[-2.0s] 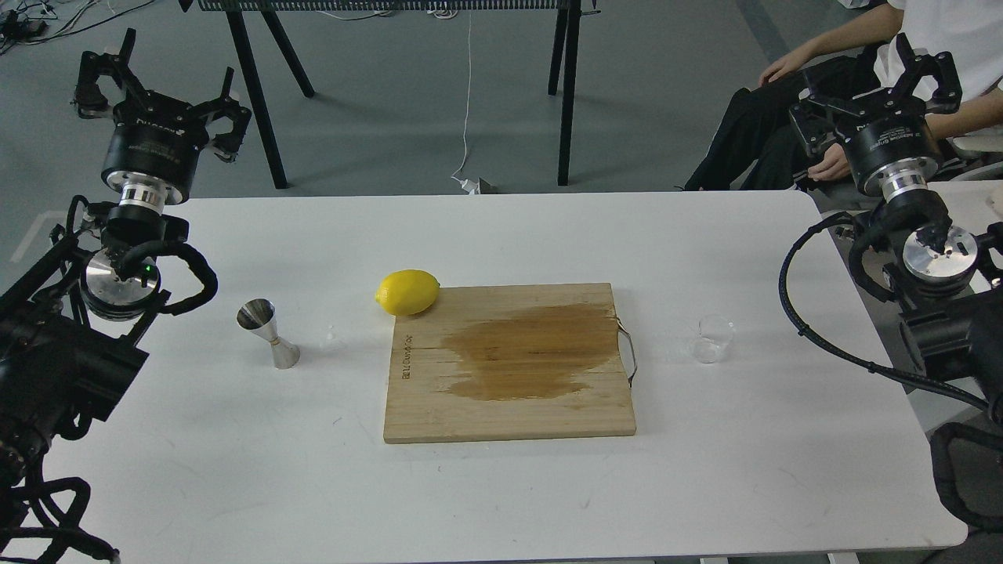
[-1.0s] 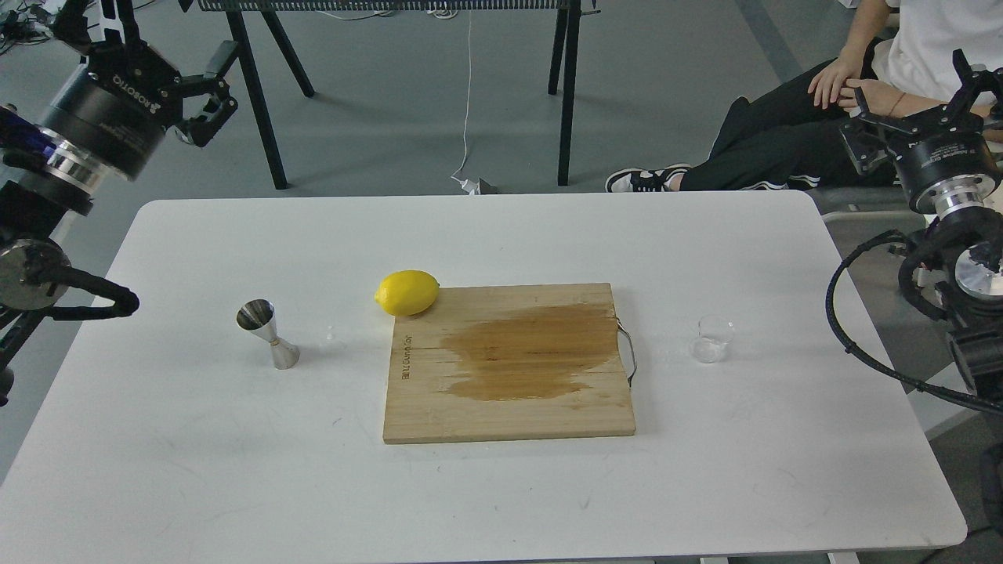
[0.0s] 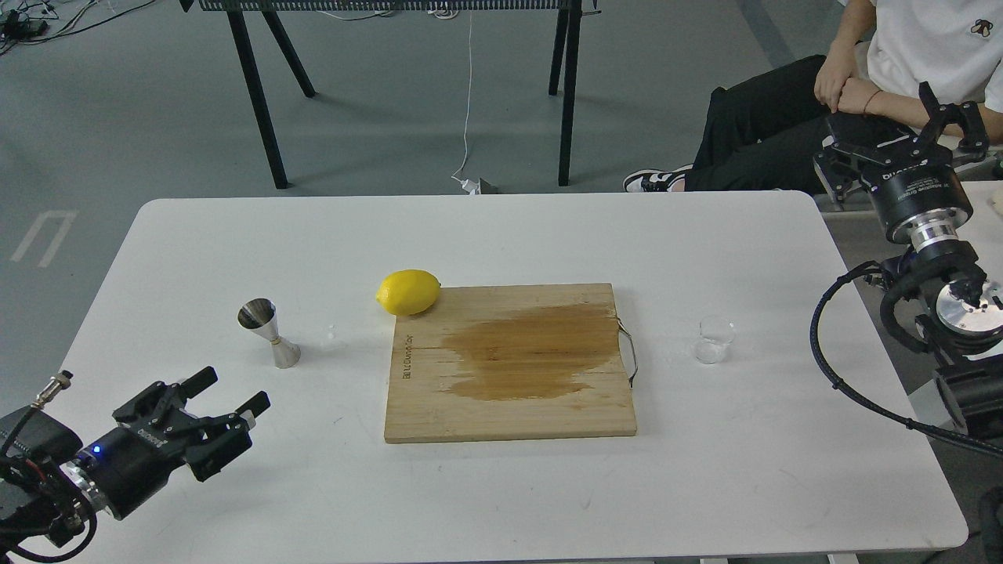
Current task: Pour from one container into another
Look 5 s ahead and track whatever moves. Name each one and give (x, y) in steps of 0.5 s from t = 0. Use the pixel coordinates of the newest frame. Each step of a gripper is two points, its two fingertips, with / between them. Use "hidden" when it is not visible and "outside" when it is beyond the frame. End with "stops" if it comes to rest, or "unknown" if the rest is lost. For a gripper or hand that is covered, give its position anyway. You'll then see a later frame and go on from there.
steel jigger: (270, 334) (270, 334) (270, 334) (270, 334) (278, 319) (328, 252) (383, 192) (522, 267) (526, 306) (523, 318) (518, 321)
robot's left gripper: (265, 394)/(217, 370) (279, 379)/(230, 357) (288, 349)/(249, 333) (292, 339)/(272, 331) (285, 330)/(278, 328) (278, 278)/(272, 275) (421, 197)/(417, 193) (541, 283)/(537, 278) (534, 317)/(531, 312) (535, 327)/(528, 318) (531, 334)/(519, 316)
robot's right gripper: (924, 84)/(837, 114) (924, 86)/(837, 116) (926, 86)/(838, 117) (924, 96)/(838, 127) (927, 97)/(841, 127) (949, 90)/(860, 122) (986, 93)/(892, 126) (998, 95)/(903, 128) (998, 100)/(904, 133) (997, 105)/(904, 137) (996, 111)/(903, 144)

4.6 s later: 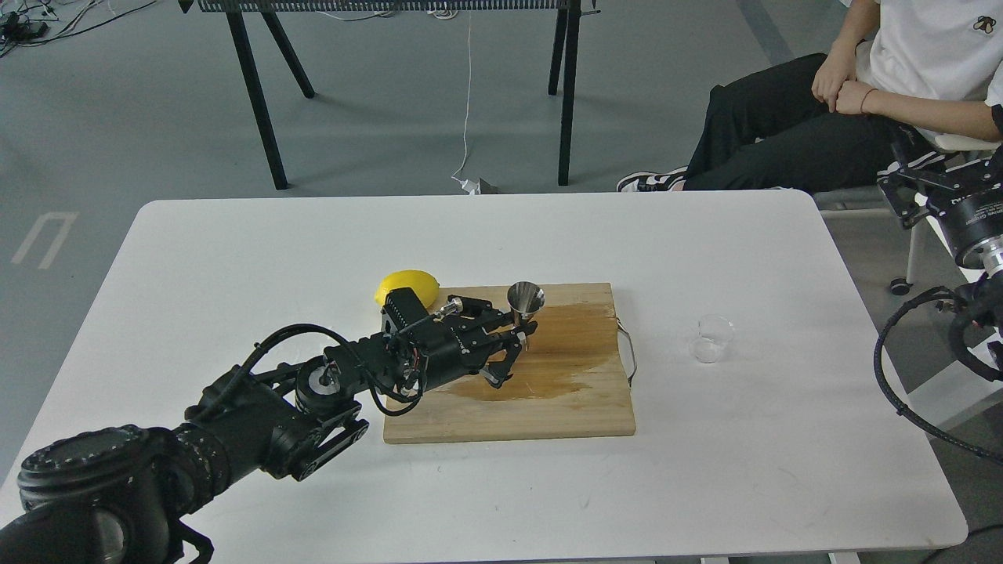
robot's left gripper: (535, 328)/(528, 318) (530, 335)/(518, 317) (537, 352)/(510, 313) (471, 349)/(443, 304) (393, 281)/(354, 229) (265, 51)/(272, 101) (163, 54)/(237, 107) (160, 73)/(236, 122) (159, 85)/(234, 133) (153, 80)/(231, 128) (153, 78)/(231, 127)
robot's right gripper: (996, 109)/(903, 141) (996, 111)/(903, 143) (999, 111)/(905, 143) outside/(924, 139) outside/(950, 134) outside/(941, 192) (897, 279)/(821, 299) (794, 352)/(731, 360) (770, 342)/(711, 352) (743, 336)/(690, 347) (723, 331)/(689, 338)

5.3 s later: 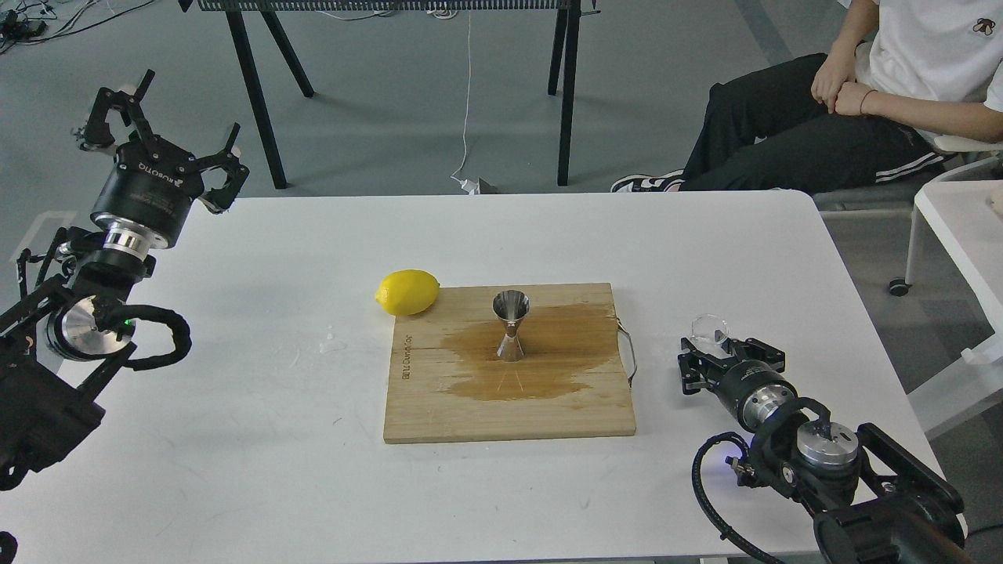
small clear glass cup: (710, 338) (715, 273) (648, 242) (573, 238) (543, 246) (521, 258) (515, 263) (516, 262) (517, 262) (511, 262) (504, 263)
robot's left gripper: (150, 77)/(228, 125) (143, 75)/(222, 124) (136, 74)/(216, 123) (136, 77)/(216, 126) (142, 90)/(219, 139) (141, 93)/(218, 141) (142, 94)/(219, 142) (142, 95)/(218, 143) stops
robot's right gripper: (709, 332)/(695, 335) (710, 266)/(697, 271) (641, 223)/(629, 233) (577, 221)/(569, 233) (550, 216)/(544, 229) (524, 225)/(521, 238) (516, 237)/(515, 250) (522, 234)/(521, 245) (521, 236)/(522, 246) (517, 233)/(520, 243) (498, 243)/(503, 252)

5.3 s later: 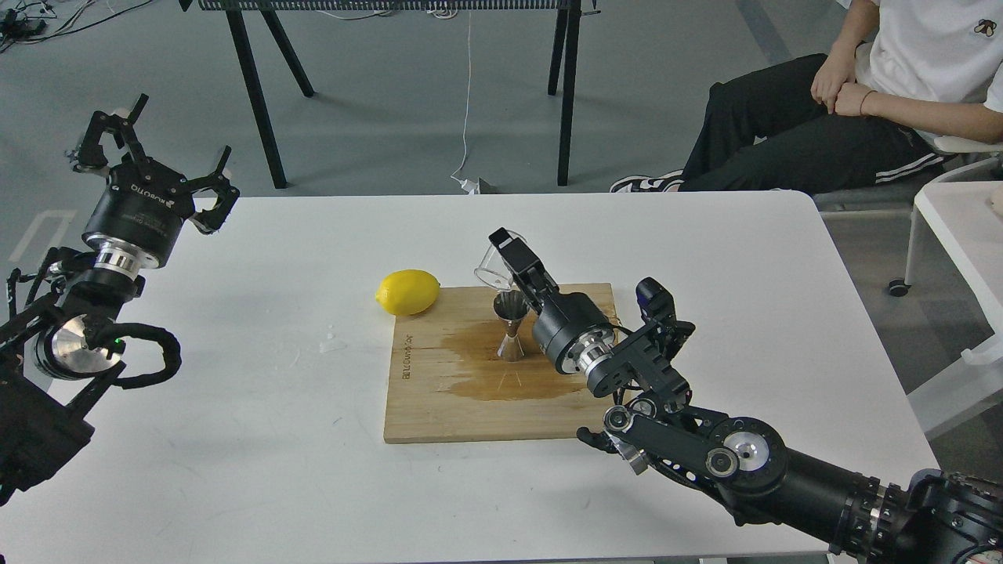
small clear glass cup: (500, 263) (514, 249) (564, 229) (655, 240) (709, 289) (714, 321) (712, 321) (715, 322) (716, 323) (720, 322) (726, 320)
robot's left gripper: (144, 102)/(220, 149) (150, 103)/(226, 150) (150, 103)/(226, 149) (155, 104)/(230, 151) (167, 112)/(240, 158) (184, 117)/(255, 162) stops
robot's right gripper: (498, 238)/(503, 247) (493, 236)/(500, 243) (568, 189)/(569, 201) (660, 222)/(650, 234) (714, 279)/(702, 285) (711, 318)/(700, 321) (714, 313)/(696, 318) (727, 317)/(692, 327) (727, 315)/(692, 326) (740, 315)/(689, 330) (744, 313)/(696, 326)

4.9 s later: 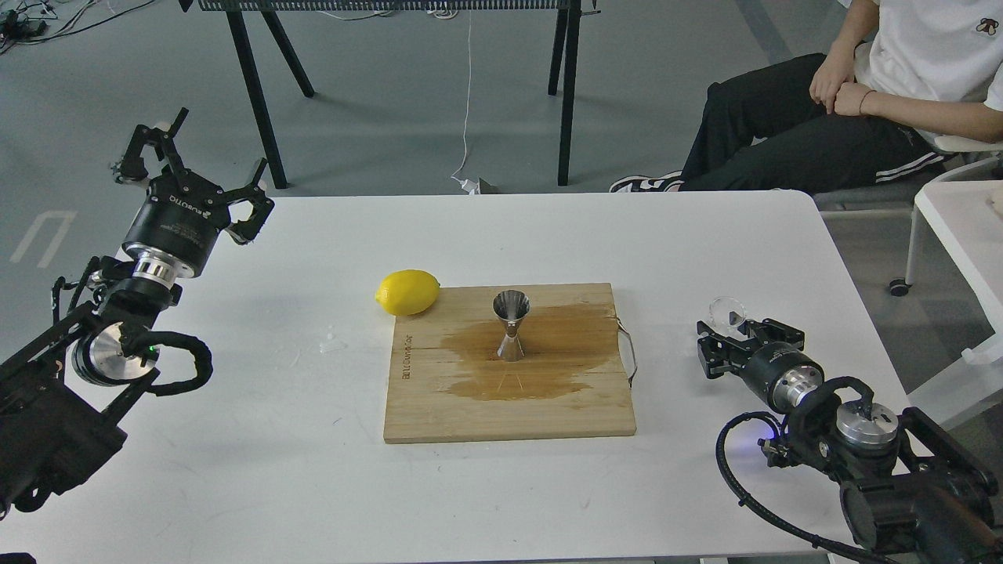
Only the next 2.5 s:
robot's left gripper: (186, 115)/(257, 161) (184, 114)/(256, 160) (185, 114)/(257, 160) (182, 113)/(254, 159) (171, 105)/(245, 150) (142, 74)/(220, 120)
robot's right gripper: (736, 313)/(701, 322) (744, 318)/(698, 330) (747, 318)/(696, 332) (781, 248)/(720, 271) (900, 58)/(813, 94) (907, 39)/(817, 78)

